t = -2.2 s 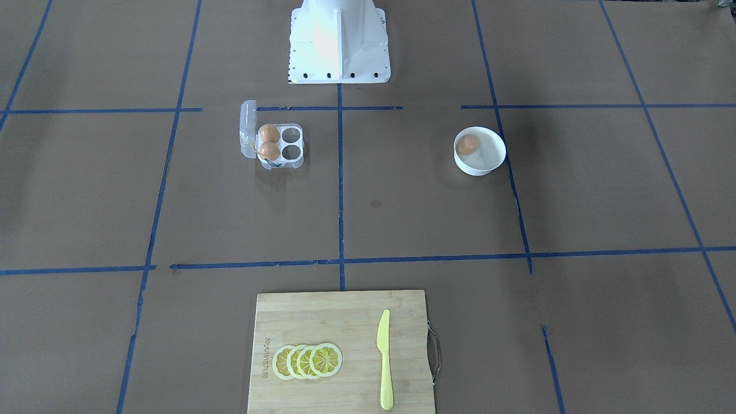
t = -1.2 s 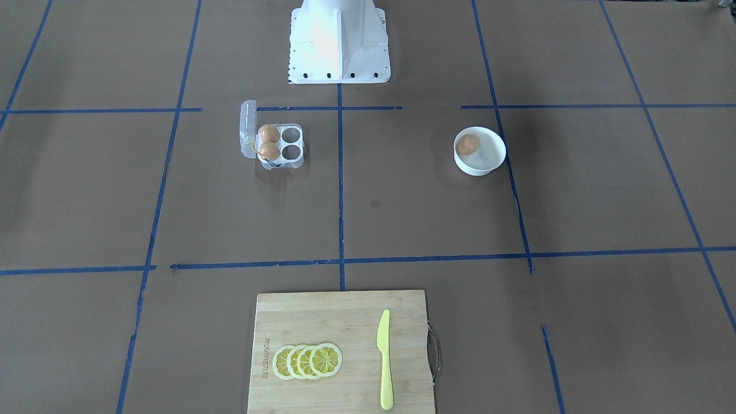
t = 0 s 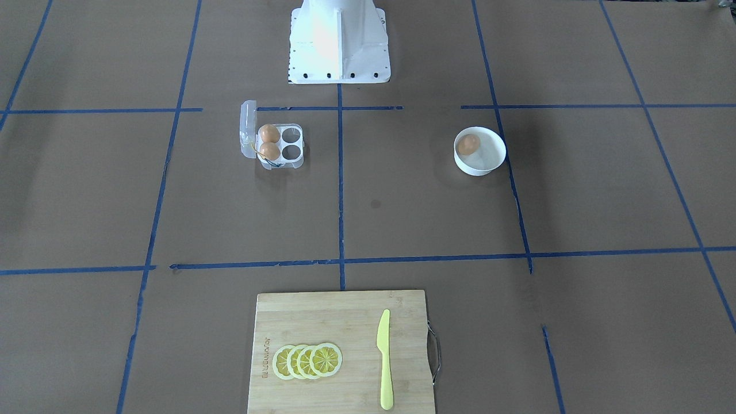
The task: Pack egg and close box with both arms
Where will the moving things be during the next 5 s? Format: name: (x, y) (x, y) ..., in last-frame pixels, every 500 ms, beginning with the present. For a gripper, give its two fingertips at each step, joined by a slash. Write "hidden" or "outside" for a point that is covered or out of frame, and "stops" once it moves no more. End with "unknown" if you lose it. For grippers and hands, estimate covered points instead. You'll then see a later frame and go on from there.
brown egg: (467, 145) (467, 145) (467, 145) (467, 145) (467, 145) (467, 145) (468, 145) (470, 145) (470, 145) (471, 145) (443, 141)
robot's left gripper: outside (671, 192)/(626, 167) (557, 175)/(525, 152) (516, 164)/(491, 144) (490, 157)/(467, 139) (484, 156)/(464, 140) (483, 155)/(463, 139) (481, 156)/(463, 141) (480, 157)/(462, 142) (478, 156)/(464, 144) (471, 147)/(456, 134)

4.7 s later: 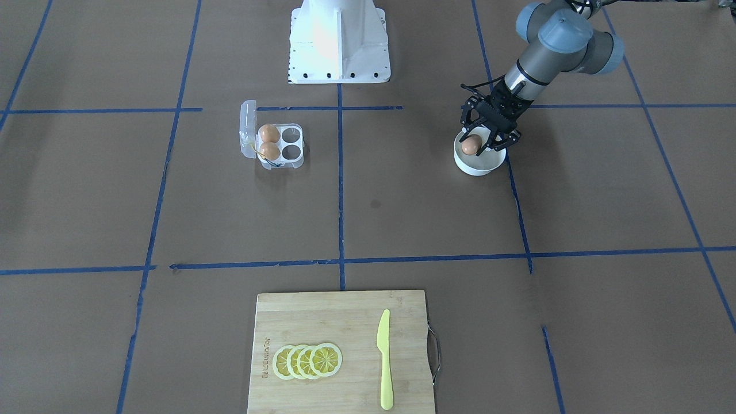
brown egg: (471, 145) (424, 138) (377, 131) (330, 123) (310, 120) (291, 118) (283, 119) (287, 126) (291, 132) stops
robot's left gripper: (477, 154)/(462, 142) (453, 145)/(438, 129) (398, 140)/(386, 121) (335, 136)/(326, 118) (298, 126)/(290, 110) (285, 125)/(277, 109) (286, 129)/(278, 112) (293, 133)/(277, 101) (310, 149)/(292, 117) (392, 181)/(363, 151) (581, 210)/(531, 187)

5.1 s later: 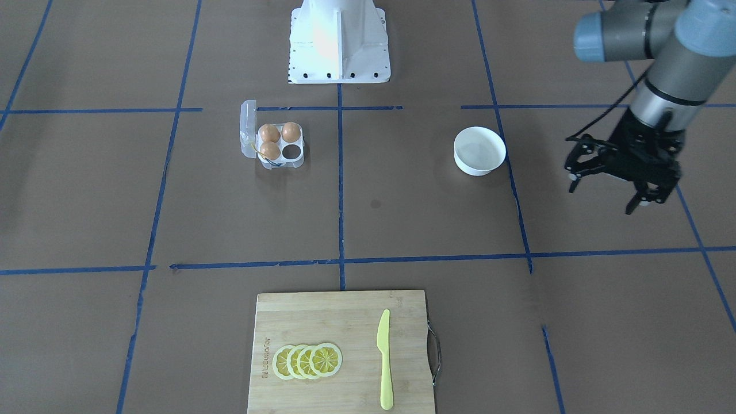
robot's left gripper: (620, 210)/(569, 190) outside/(719, 193) outside outside outside outside outside outside outside outside outside
robot's right gripper: outside outside outside outside (60, 195)/(38, 200) (162, 158)/(161, 159) (244, 128)/(243, 128) (250, 133)/(248, 133) (153, 165)/(142, 167) (13, 190)/outside outside

